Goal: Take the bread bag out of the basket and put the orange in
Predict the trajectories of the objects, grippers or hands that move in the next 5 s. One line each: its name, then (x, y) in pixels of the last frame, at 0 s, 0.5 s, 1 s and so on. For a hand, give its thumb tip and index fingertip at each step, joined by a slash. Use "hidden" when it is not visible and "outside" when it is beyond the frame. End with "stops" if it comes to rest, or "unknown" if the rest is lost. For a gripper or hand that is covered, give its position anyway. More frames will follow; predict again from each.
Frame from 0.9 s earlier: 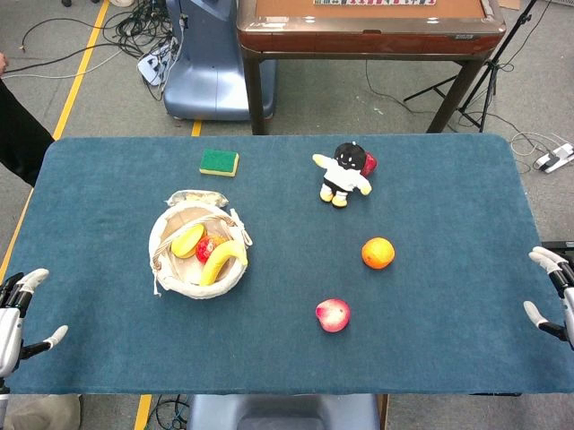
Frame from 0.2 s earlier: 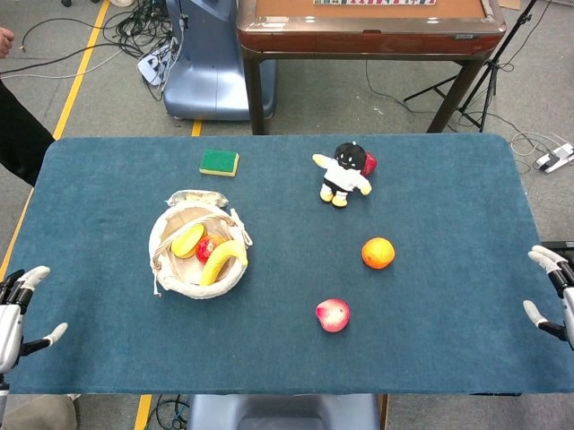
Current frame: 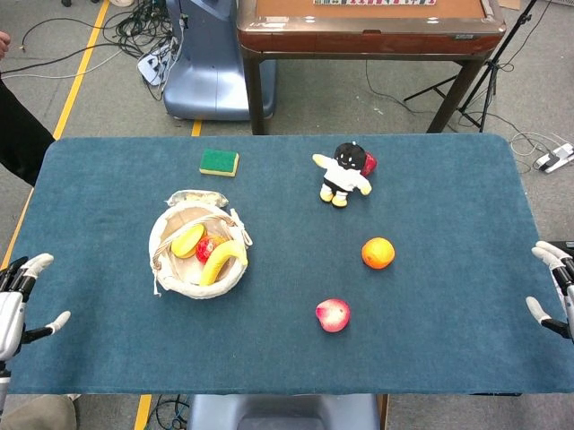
cloth-lined wicker basket: (199, 250) (199, 250) (199, 250) (199, 250) (199, 250) (197, 253) (187, 270) (192, 249) (231, 256) (262, 254) (285, 250)
yellow banana: (222, 260) (222, 260) (222, 260) (222, 260) (222, 260) (219, 262) (209, 276) (205, 270) (243, 277) (273, 276) (298, 270)
red apple: (211, 249) (211, 249) (211, 249) (211, 249) (211, 249) (208, 252) (195, 269) (201, 252) (239, 262) (266, 260) (289, 255)
yellow starfruit: (188, 240) (188, 240) (188, 240) (188, 240) (188, 240) (186, 243) (172, 257) (187, 236) (226, 240) (255, 239) (276, 235)
left robot hand: (69, 313)/(52, 257) (114, 278)/(104, 212) (156, 262)/(160, 197) (174, 260)/(178, 209) (186, 260)/(189, 218) (190, 260)/(191, 220) (196, 258)/(195, 224) (205, 245)/(196, 215) (248, 245)/(239, 211) (284, 246)/(276, 215) (308, 243)/(300, 211)
right robot hand: (527, 298)/(532, 250) (526, 295)/(530, 245) (535, 300)/(539, 250) (537, 300)/(541, 250) (538, 300)/(542, 251) (537, 301)/(541, 252) (538, 302)/(544, 253) (541, 303)/(546, 254) (542, 305)/(546, 255) (546, 308)/(551, 259) (551, 311)/(557, 261)

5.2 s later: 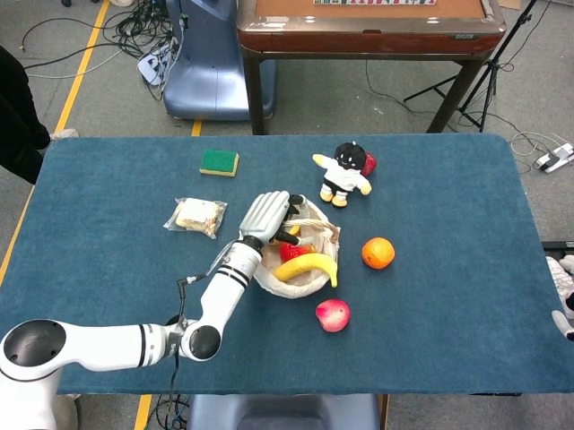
orange: (378, 254) (378, 254) (378, 254) (378, 254) (378, 254) (378, 254) (378, 254) (378, 254) (366, 255) (340, 257) (305, 254)
left robot hand: (314, 240)/(306, 208) (288, 244)/(291, 191) (237, 243)/(238, 181) (157, 250)/(147, 188) (89, 276)/(72, 216) (63, 299)/(45, 240) (56, 306)/(38, 248) (53, 310)/(33, 252) (53, 311)/(33, 253) (52, 312)/(31, 254) (48, 313)/(25, 254)
right robot hand: (553, 312)/(560, 262) (551, 311)/(556, 261) (539, 306)/(542, 257) (521, 302)/(518, 254) (484, 299)/(473, 249) (439, 290)/(420, 237) (406, 275)/(386, 228) (384, 269)/(367, 235) (374, 271)/(355, 237) (350, 274)/(326, 238) (317, 271)/(288, 231)

